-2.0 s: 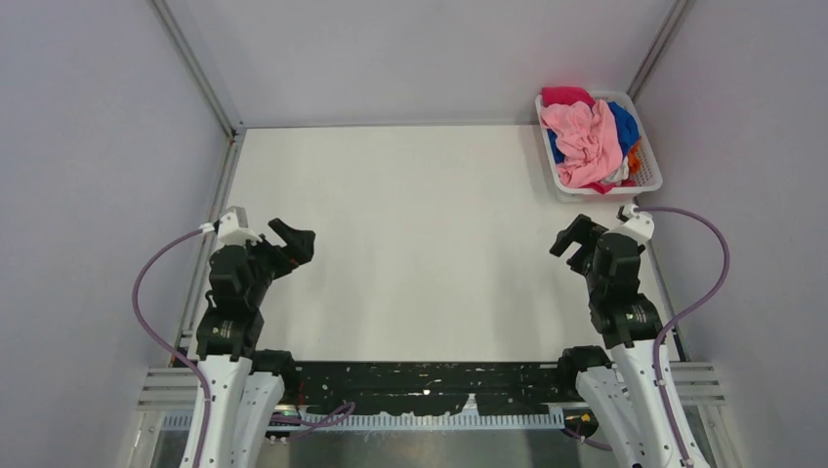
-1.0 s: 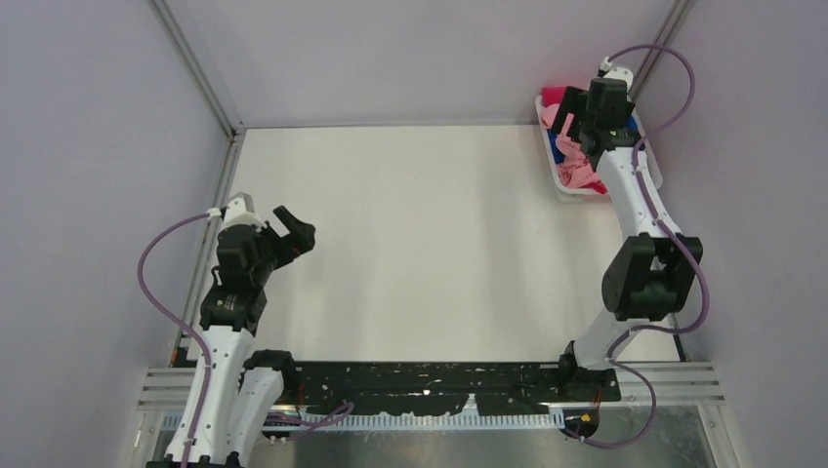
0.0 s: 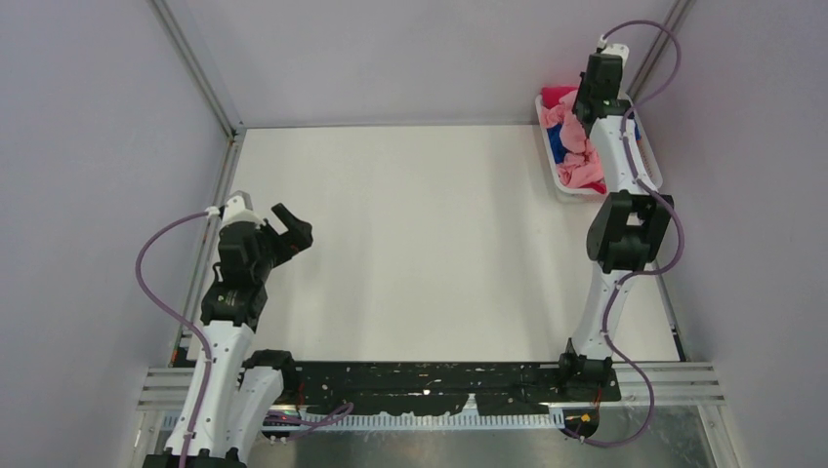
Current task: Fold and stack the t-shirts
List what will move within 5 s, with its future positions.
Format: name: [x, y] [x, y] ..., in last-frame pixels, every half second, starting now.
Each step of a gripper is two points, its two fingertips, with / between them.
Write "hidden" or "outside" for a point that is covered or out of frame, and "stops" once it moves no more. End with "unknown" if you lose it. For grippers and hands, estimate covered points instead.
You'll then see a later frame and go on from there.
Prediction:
pink t-shirt: [583, 138] [604, 106] [555, 101] [427, 178] [426, 239] [428, 270] stops
robot's left gripper: [275, 241]/[307, 224] [272, 238]/[305, 222] [275, 238]/[307, 222] [273, 247]/[304, 230] [310, 276]/[336, 259] [341, 283]/[370, 273] [349, 251]/[373, 244] [352, 259]/[369, 254] [362, 257]/[363, 257] stops
robot's right gripper: [587, 104]/[589, 105] [643, 24]/[645, 24] [557, 19]/[559, 19] [459, 92]/[461, 90] [502, 237]/[538, 240] [507, 233]/[543, 234] [476, 233]/[511, 227] [462, 227]/[493, 220] [467, 233]/[490, 227] [470, 241]/[491, 236] [470, 245]/[490, 240]

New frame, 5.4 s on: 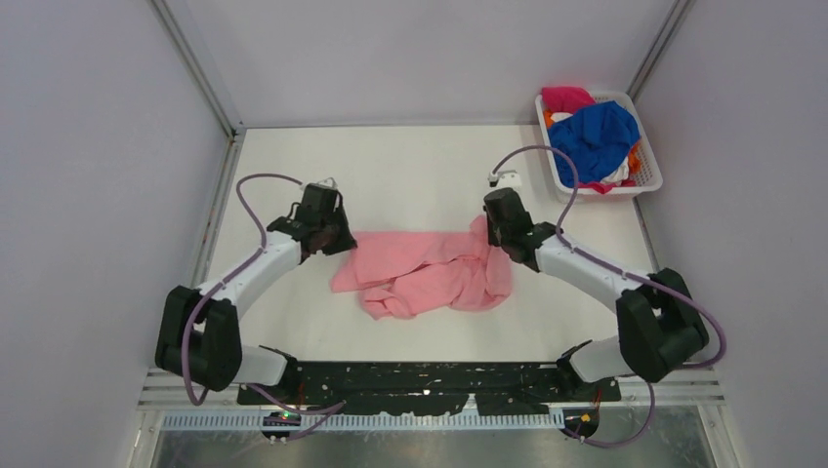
pink t-shirt: [428, 269] [439, 217] [467, 264] [478, 284] [466, 275] [450, 262] [440, 253] [438, 255] [440, 263] stops
robot's left gripper: [354, 244]/[354, 244] [301, 187]/[302, 187] [248, 231]/[248, 231] [268, 228]/[269, 228] [319, 204]/[324, 201] [308, 196]/[340, 179] [332, 242]/[362, 226] [330, 269]/[360, 253] [333, 295]/[361, 278] [324, 286]/[353, 269] [338, 271]/[350, 265]
robot's right gripper: [497, 228]/[498, 228] [563, 165]/[565, 165] [688, 175]/[689, 174] [654, 166]/[656, 165] [506, 139]/[509, 139] [473, 140]/[508, 139] [466, 226]/[498, 228] [461, 273]/[495, 270] [476, 292]/[510, 292] stops

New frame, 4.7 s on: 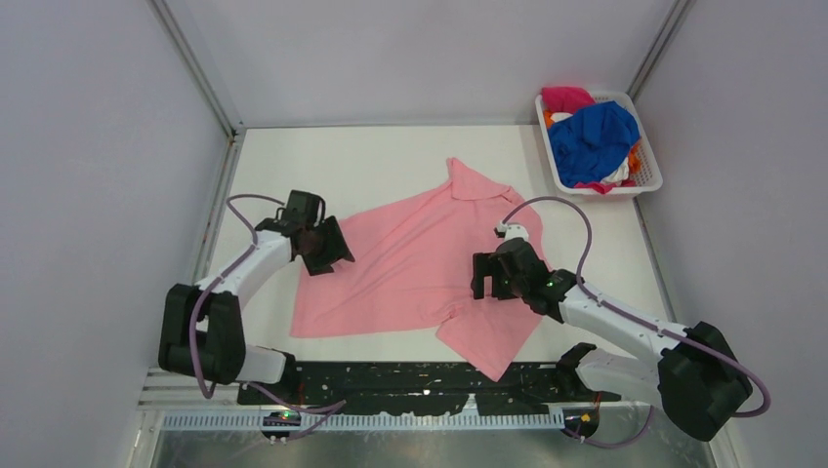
pink t-shirt: [439, 268] [439, 268] [439, 268] [438, 267] [428, 263] stops
robot's left gripper: [333, 269]/[352, 259] [338, 267]/[348, 262] [343, 264]/[344, 264] [346, 245]/[346, 245] [333, 195]/[334, 195] [313, 173]/[314, 171] [311, 199]/[335, 174] [331, 275]/[362, 257] [326, 275]/[357, 259] stops
robot's right gripper: [472, 286]/[506, 283] [471, 290]/[505, 287] [473, 291]/[507, 288] [475, 290]/[509, 286] [478, 289]/[513, 285] [481, 289]/[516, 286] [467, 239]/[502, 232] [442, 182]/[471, 175] [444, 193]/[462, 188] [450, 194]/[459, 192] [461, 189]/[465, 188]

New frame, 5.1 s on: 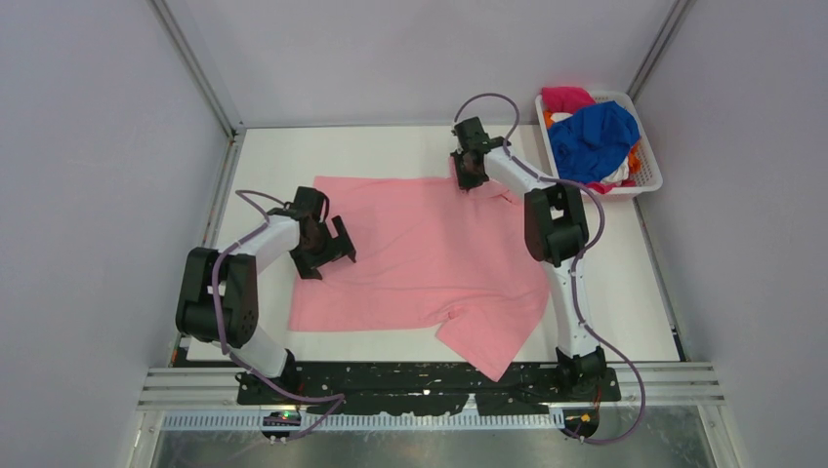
pink t-shirt: [424, 259] [425, 259] [429, 254] [431, 252] [431, 252] [431, 252] [434, 242] stops
robot's left gripper: [321, 276]/[353, 259] [319, 276]/[351, 260] [319, 275]/[351, 259] [324, 272]/[356, 256] [323, 254]/[355, 239] [327, 262]/[358, 247] [328, 251]/[359, 235] [323, 241]/[353, 224] [295, 319]/[324, 299] [302, 315]/[318, 302] [302, 307]/[310, 300]
robot's right gripper: [464, 188]/[465, 188] [471, 179]/[472, 178] [508, 145]/[509, 144] [493, 145]/[519, 125] [485, 174]/[520, 169] [479, 196]/[510, 195] [472, 171]/[501, 173] [474, 176]/[504, 176] [485, 190]/[521, 192] [499, 223]/[535, 227] [503, 235]/[540, 238]

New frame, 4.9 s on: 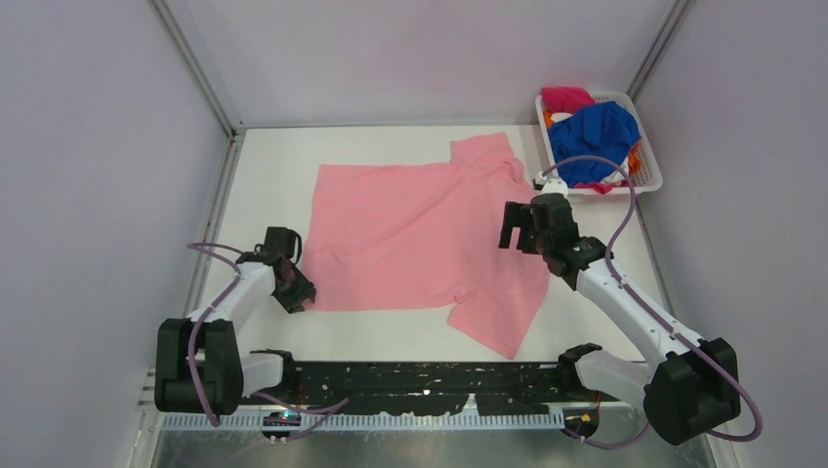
robot's left gripper: [302, 308]/[310, 300] [306, 301]/[307, 301] [307, 302]/[308, 302] [308, 303]/[309, 302] [308, 303]/[309, 302] [305, 309]/[306, 309] [306, 317]/[307, 317] [314, 285]/[314, 285] [314, 259]/[314, 259] [314, 247]/[314, 247] [313, 235]/[314, 234]
robot's right gripper: [502, 234]/[539, 237] [503, 248]/[541, 249] [477, 336]/[507, 325] [491, 353]/[514, 346] [496, 346]/[507, 343] [507, 361]/[509, 361] [505, 353]/[507, 353] [500, 293]/[501, 292] [509, 251]/[511, 251] [510, 227]/[512, 227] [515, 219]/[517, 219]

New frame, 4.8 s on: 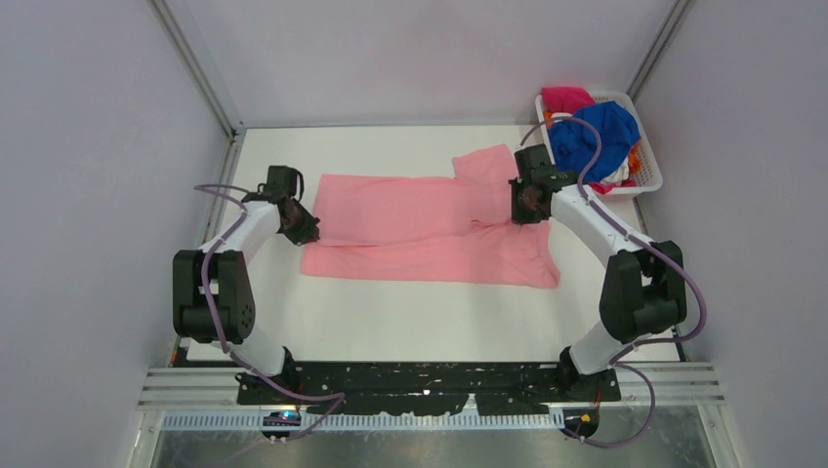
pink t-shirt: [435, 224] [435, 224] [435, 224] [435, 226] [443, 253] [448, 273] [448, 278] [446, 283] stops
robot's left gripper: [315, 238]/[315, 237] [302, 238]/[323, 217] [311, 230]/[338, 206] [325, 264]/[352, 243] [328, 287]/[356, 267] [327, 315]/[354, 295] [329, 329]/[353, 307] [328, 338]/[351, 314] [313, 298]/[343, 277] [303, 230]/[333, 210] [311, 234]/[339, 215]
robot's right gripper: [517, 222]/[519, 222] [505, 210]/[530, 211] [497, 208]/[532, 212] [479, 232]/[509, 240] [487, 263]/[518, 271] [497, 290]/[530, 300] [503, 288]/[538, 296] [503, 277]/[538, 282] [500, 253]/[535, 258] [500, 238]/[534, 244] [500, 240]/[534, 246]

